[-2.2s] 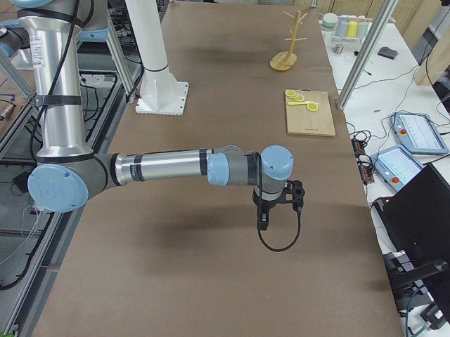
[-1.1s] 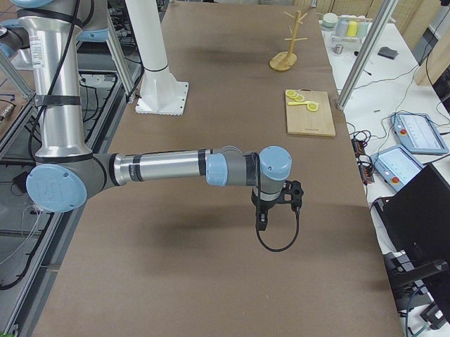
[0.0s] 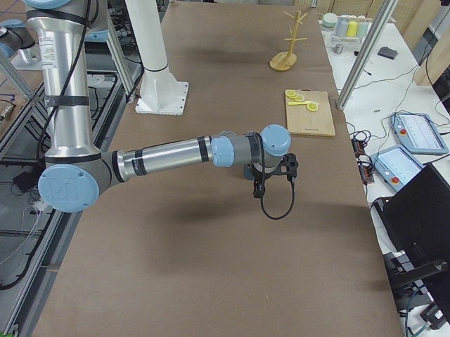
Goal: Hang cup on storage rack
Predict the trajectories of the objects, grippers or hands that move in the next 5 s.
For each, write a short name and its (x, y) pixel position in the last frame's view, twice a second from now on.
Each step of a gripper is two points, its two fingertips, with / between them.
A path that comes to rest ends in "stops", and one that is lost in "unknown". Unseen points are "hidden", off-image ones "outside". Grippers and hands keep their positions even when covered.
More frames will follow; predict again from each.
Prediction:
dark blue cup: (252, 168) (252, 168) (252, 168) (252, 168) (252, 161) (253, 144) (254, 126) (247, 113) (239, 101) (234, 93) (235, 93)
robot's left gripper: outside outside outside outside outside outside outside (255, 1)/(250, 6) (257, 26)/(249, 28) (255, 47)/(243, 49) (243, 67)/(231, 69)
robot's right gripper: (256, 172)/(256, 195) (256, 157)/(256, 176) (252, 157)/(252, 174) (254, 159)/(255, 175) (252, 166)/(252, 178) (254, 168)/(254, 169) (257, 134)/(258, 134) (246, 106)/(246, 107) (237, 98)/(237, 99) (236, 96)/(237, 97) (241, 86)/(247, 94)

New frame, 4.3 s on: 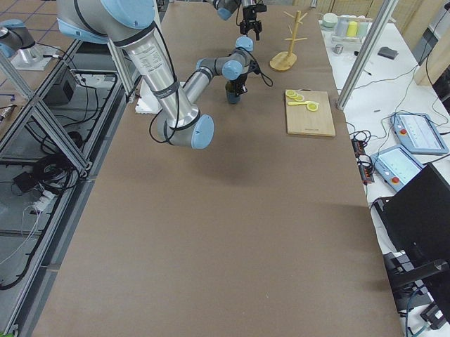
dark blue cup: (233, 93) (235, 93) (236, 93) (236, 93) (236, 93) (236, 93) (252, 78) (269, 62) (285, 45) (296, 32) (299, 30)
robot's left gripper: (257, 40)/(246, 42) (247, 60)/(235, 63) (238, 76)/(226, 79) (237, 86)/(225, 87) (240, 88)/(229, 90) (236, 90)/(231, 91) (234, 86)/(232, 86) (255, 69)/(255, 69) (275, 47)/(277, 46) (289, 34)/(292, 32) (297, 32)/(300, 29)
robot's right gripper: (236, 97)/(236, 97) (237, 90)/(242, 95) (252, 85)/(261, 98) (262, 109)/(273, 124) (263, 119)/(275, 134) (264, 120)/(276, 135) (267, 124)/(279, 140) (272, 147)/(281, 166) (269, 178)/(275, 200) (268, 187)/(272, 209) (267, 190)/(270, 212)

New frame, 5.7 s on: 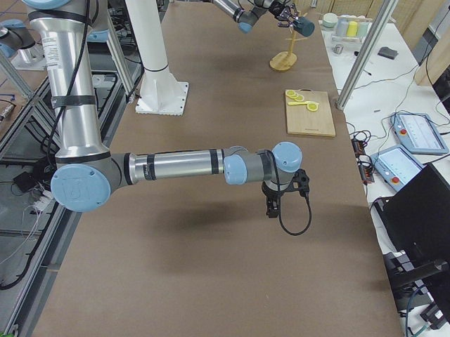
robot's left gripper: (297, 27)/(299, 24) (295, 26)/(297, 23) (295, 26)/(297, 23) (294, 26)/(297, 23) (290, 29)/(298, 17) (278, 25)/(289, 11) (266, 22)/(273, 9) (264, 15)/(266, 10) (266, 2)/(265, 6) outside outside
robot's right gripper: (265, 191)/(269, 213) (266, 191)/(269, 213) (265, 190)/(269, 212) (265, 190)/(269, 212) (265, 190)/(269, 212) (266, 190)/(269, 212) (266, 190)/(269, 212) (269, 189)/(274, 212) (272, 199)/(277, 221) (273, 207)/(277, 231) (270, 214)/(274, 238)

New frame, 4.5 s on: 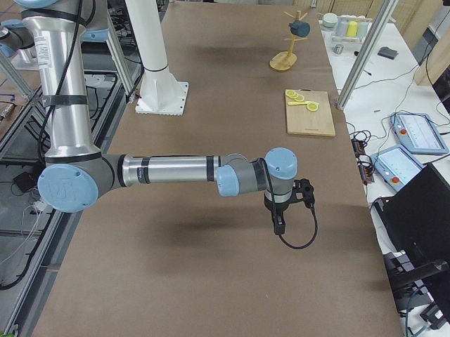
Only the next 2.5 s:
robot's right gripper: (273, 207)/(277, 230) (270, 214)/(274, 237) (269, 215)/(272, 239) (270, 211)/(274, 235) (272, 204)/(276, 228) (268, 207)/(272, 231)

